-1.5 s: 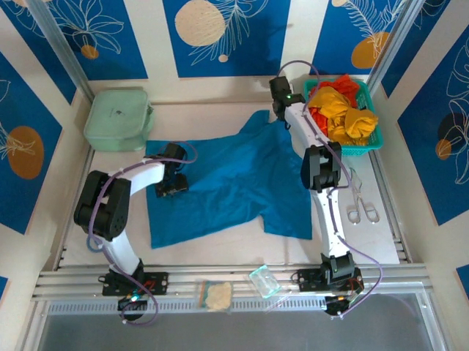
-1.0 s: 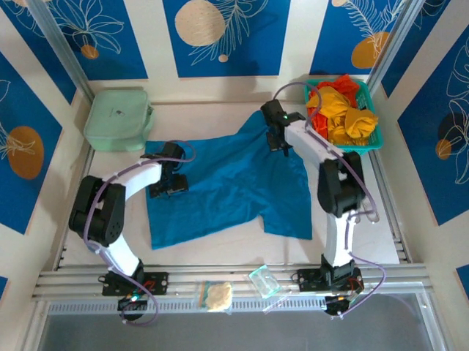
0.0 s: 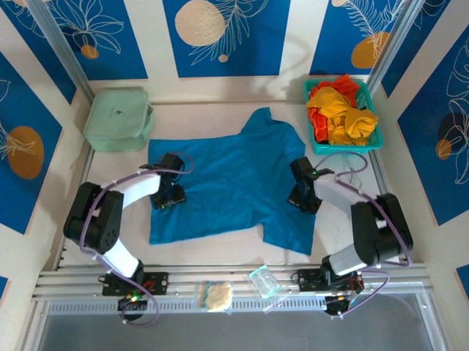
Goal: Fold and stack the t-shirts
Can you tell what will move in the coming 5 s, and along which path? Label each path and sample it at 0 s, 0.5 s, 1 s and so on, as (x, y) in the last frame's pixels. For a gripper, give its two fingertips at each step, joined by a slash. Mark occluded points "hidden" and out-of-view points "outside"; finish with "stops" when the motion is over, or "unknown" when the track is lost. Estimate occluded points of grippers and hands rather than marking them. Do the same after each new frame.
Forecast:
blue t-shirt: (236, 182) (236, 182) (236, 182) (237, 183) (237, 186) (237, 186) (237, 186) (237, 187) (237, 187) (237, 189) (236, 197)
robot's left gripper: (165, 206)/(180, 202) (164, 204)/(182, 199) (162, 160)/(184, 156) (173, 167)/(185, 165) (178, 165)/(190, 163) (176, 162)/(190, 160) (175, 160)/(190, 158) (176, 163)/(191, 160) (178, 168)/(192, 166) (176, 174)/(191, 172) (174, 182)/(188, 180)
robot's right gripper: (303, 206)/(303, 207) (308, 217)/(308, 217) (301, 182)/(301, 182) (289, 180)/(289, 180) (291, 192)/(291, 192) (283, 159)/(283, 159) (257, 119)/(271, 122) (247, 123)/(261, 124) (260, 129)/(262, 129) (263, 118)/(263, 118) (271, 150)/(271, 150)

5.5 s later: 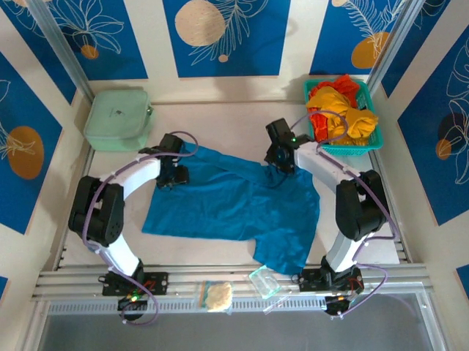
robot's right gripper: (274, 160)/(283, 165) (266, 158)/(275, 159) (272, 157)/(280, 158) (276, 162)/(277, 162) (303, 195)/(306, 196) (299, 190)/(309, 195) (288, 200)/(293, 202) (285, 199)/(292, 202) (285, 202)/(291, 205) (287, 204)/(288, 205) (287, 194)/(287, 194)

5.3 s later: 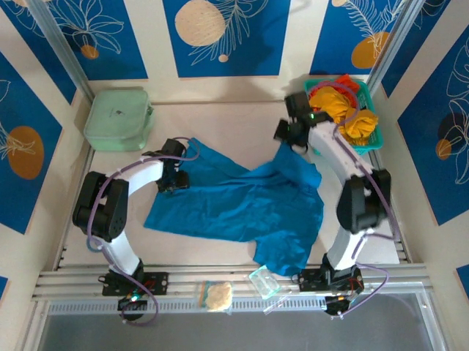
blue t-shirt: (241, 200) (243, 191) (243, 191) (240, 190) (238, 188) stops
robot's left gripper: (169, 188)/(184, 186) (167, 189)/(182, 188) (161, 195)/(175, 192) (152, 207)/(166, 204) (154, 158)/(167, 154) (158, 163)/(167, 160) (158, 158)/(167, 155) (157, 155)/(167, 152) (161, 155)/(163, 154) (159, 144)/(160, 144) (159, 135)/(164, 123)
robot's right gripper: (285, 139)/(285, 139) (271, 112)/(281, 113) (274, 153)/(281, 155) (268, 182)/(274, 185) (264, 167)/(269, 169) (267, 174)/(272, 176) (266, 175)/(271, 177) (266, 176)/(271, 178) stops

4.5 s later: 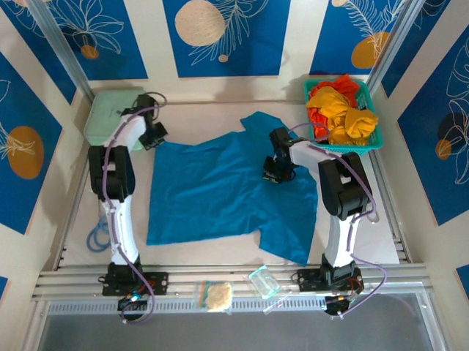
robot's left gripper: (159, 144)/(159, 144) (159, 135)/(164, 123) (174, 138)/(174, 137) (169, 148)/(170, 148) (173, 129)/(173, 129) (184, 148)/(188, 147) (182, 176)/(186, 175) stops
robot's right gripper: (267, 179)/(272, 180) (267, 179)/(272, 181) (264, 175)/(268, 176) (262, 177)/(264, 177) (262, 184)/(264, 185) (270, 138)/(280, 140) (271, 133)/(281, 132) (275, 139)/(275, 139) (253, 155)/(262, 154) (276, 121)/(284, 123) (274, 138)/(276, 139)

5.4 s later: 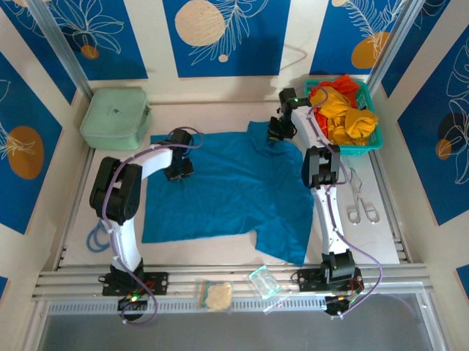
robot's left gripper: (181, 177)/(183, 176) (181, 177)/(184, 176) (181, 177)/(184, 176) (181, 176)/(189, 175) (175, 155)/(193, 152) (170, 180)/(187, 178) (168, 179)/(185, 177) (165, 180)/(182, 178) (155, 203)/(171, 200) (152, 208)/(167, 205) (155, 212)/(169, 209)
robot's right gripper: (272, 139)/(274, 139) (278, 130)/(282, 132) (281, 120)/(287, 124) (275, 119)/(283, 123) (282, 97)/(292, 99) (282, 119)/(288, 119) (296, 115)/(303, 116) (288, 113)/(297, 114) (286, 158)/(290, 158) (292, 205)/(296, 206) (288, 207)/(295, 209)

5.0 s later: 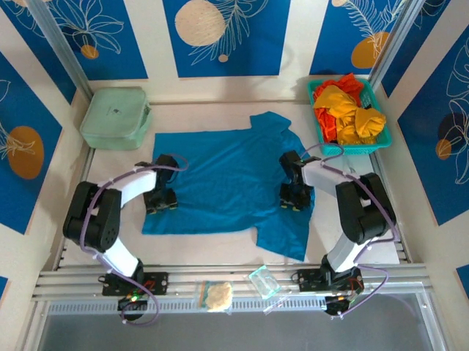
blue t-shirt: (234, 181) (234, 175) (234, 169) (234, 163) (234, 163) (235, 168) (236, 177) (236, 185) stops
robot's left gripper: (155, 212)/(170, 208) (152, 193)/(167, 190) (151, 175)/(167, 172) (164, 152)/(181, 149) (169, 154)/(182, 152) (177, 157)/(177, 157) (174, 173)/(175, 173) (162, 151)/(175, 149) (147, 149)/(160, 146) (147, 156)/(160, 153) (146, 155)/(159, 151)
robot's right gripper: (288, 207)/(295, 209) (291, 188)/(298, 190) (288, 170)/(297, 172) (273, 132)/(283, 132) (277, 141)/(285, 141) (285, 151)/(285, 151) (289, 170)/(290, 170) (289, 172)/(299, 172) (284, 225)/(297, 225) (281, 228)/(282, 228) (280, 210)/(280, 210)

